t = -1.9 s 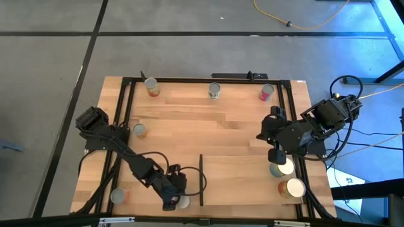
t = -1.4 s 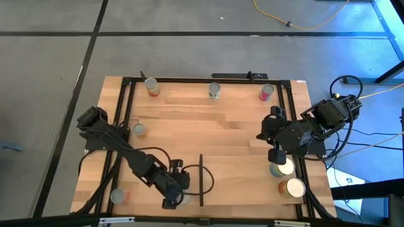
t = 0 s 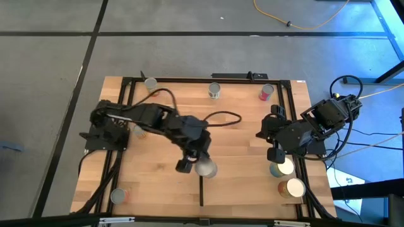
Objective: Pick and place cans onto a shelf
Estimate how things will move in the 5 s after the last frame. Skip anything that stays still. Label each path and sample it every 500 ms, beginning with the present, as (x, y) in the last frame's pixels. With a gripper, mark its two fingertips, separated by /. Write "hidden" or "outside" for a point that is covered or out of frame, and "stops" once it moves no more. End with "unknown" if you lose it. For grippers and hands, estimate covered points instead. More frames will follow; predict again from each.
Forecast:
pale can with silver lid: (206, 168) (212, 169) (214, 168) (214, 168) (214, 168) (214, 168) (214, 168) (221, 170) (232, 173) stops
robot's left gripper: (209, 158)/(209, 158) (220, 160)/(220, 160) (219, 160)/(219, 160) (220, 157)/(219, 158) (220, 159)/(219, 161) (195, 163)/(195, 163) (203, 168)/(203, 168) (212, 166)/(212, 166) (219, 166)/(219, 166) (203, 157)/(203, 157) (186, 151)/(186, 151)
robot's right gripper: (257, 136)/(257, 136) (256, 136)/(257, 136) (256, 136)/(257, 136) (256, 136)/(257, 136) (256, 136)/(256, 136) (254, 138)/(254, 137) (254, 138)/(254, 138) (254, 139)/(254, 139) (251, 140)/(251, 140) (232, 148)/(232, 148) (228, 151)/(228, 150)

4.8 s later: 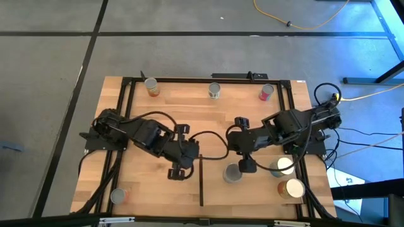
pale can with silver lid: (233, 173) (234, 174) (236, 176) (237, 177) (239, 178) (241, 179) (244, 180) (249, 180) (254, 181) stops
robot's left gripper: (190, 154)/(190, 154) (180, 147)/(180, 147) (175, 140)/(175, 140) stops
robot's right gripper: (228, 150)/(228, 149) (220, 157)/(220, 156) (219, 166)/(219, 166) (229, 170)/(229, 170) (231, 169)/(231, 169) (220, 172)/(220, 172) (223, 177)/(223, 177) (236, 183)/(236, 183) (232, 179)/(232, 178) (239, 161)/(239, 161) (245, 167)/(245, 167)

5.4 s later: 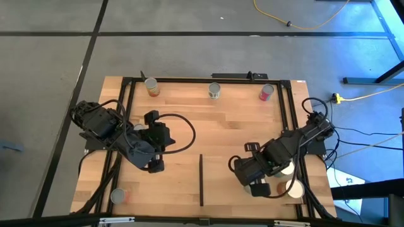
pale can with silver lid: (254, 185) (256, 187) (257, 188) (257, 188) (262, 189) stops
robot's left gripper: (175, 142)/(175, 142) (175, 142)/(175, 142) (175, 142)/(175, 142) (175, 142)/(175, 142) (174, 145)/(174, 145) (173, 146)/(173, 146) (175, 138)/(175, 138) (181, 115)/(182, 115) (173, 73)/(176, 74) (155, 74)/(157, 76) (155, 80)/(157, 81)
robot's right gripper: (250, 174)/(250, 174) (246, 173)/(246, 172) (241, 186)/(241, 185) (242, 189)/(242, 189) (251, 185)/(251, 185) (253, 187)/(253, 187) (248, 176)/(247, 176) (245, 150)/(245, 150) (261, 118)/(261, 117) (270, 94)/(270, 94) (270, 85)/(271, 85)

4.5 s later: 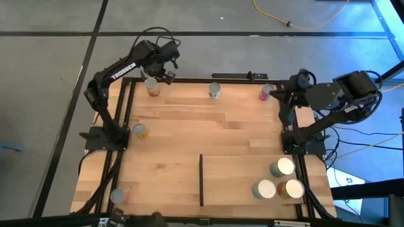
red and yellow can: (152, 87) (152, 87) (152, 87) (152, 87) (154, 86) (165, 81) (190, 86) (218, 111) (221, 141) (216, 162) (217, 165)
robot's left gripper: (155, 74)/(157, 76) (155, 80)/(157, 81) (155, 84)/(157, 85) (155, 85)/(158, 87) (156, 87)/(156, 87) (164, 78)/(164, 78) (187, 83)/(187, 83) (211, 114)/(211, 114) (213, 144)/(213, 144) (211, 165)/(211, 165) (209, 167)/(209, 167)
robot's right gripper: (270, 94)/(270, 94) (270, 85)/(271, 85) (272, 81)/(272, 80) (271, 81)/(272, 81) (271, 81)/(272, 81) (271, 81)/(272, 81) (270, 84)/(271, 83) (270, 86)/(270, 85) stops

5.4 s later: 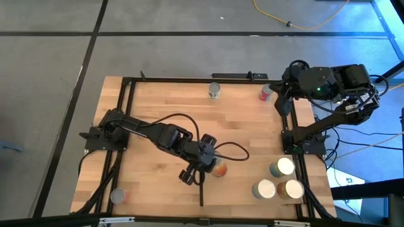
red and yellow can: (218, 165) (217, 165) (215, 165) (215, 164) (215, 164) (215, 164) (222, 163) (229, 163) (236, 162) stops
robot's left gripper: (209, 166)/(209, 166) (211, 166)/(211, 168) (209, 160)/(208, 162) (188, 145)/(188, 145) (178, 139)/(178, 139) (172, 133)/(172, 133) stops
robot's right gripper: (269, 88)/(269, 87) (269, 88)/(269, 87) (264, 98)/(264, 98) (236, 124)/(236, 124) (211, 147)/(211, 147) (198, 160)/(198, 159) (204, 164)/(204, 164) (214, 163)/(214, 163) (223, 161)/(223, 160) (219, 157)/(219, 157) (228, 158)/(228, 158)

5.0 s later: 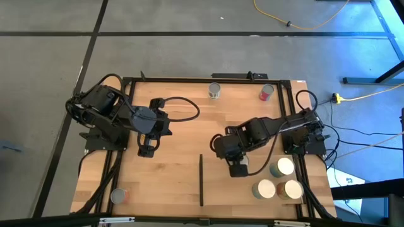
red and yellow can: (239, 162) (243, 164) (246, 167) (249, 168) (250, 168) (252, 168) (253, 169) stops
robot's left gripper: (172, 134)/(172, 134) (172, 134)/(172, 134) (171, 136)/(171, 136) (171, 136)/(171, 136) (171, 136)/(171, 136) (171, 137)/(171, 137) (171, 137)/(171, 137) (171, 137)/(171, 137) (171, 137)/(171, 137) (171, 136)/(171, 136) (159, 120)/(159, 120)
robot's right gripper: (228, 158)/(228, 158) (236, 161)/(236, 161) (231, 169)/(231, 168) (242, 170)/(242, 170) (243, 172)/(242, 171) (237, 169)/(237, 169) (241, 168)/(241, 168) (242, 168)/(242, 167) (244, 168)/(244, 167) (237, 159)/(237, 159) (240, 137)/(240, 137)

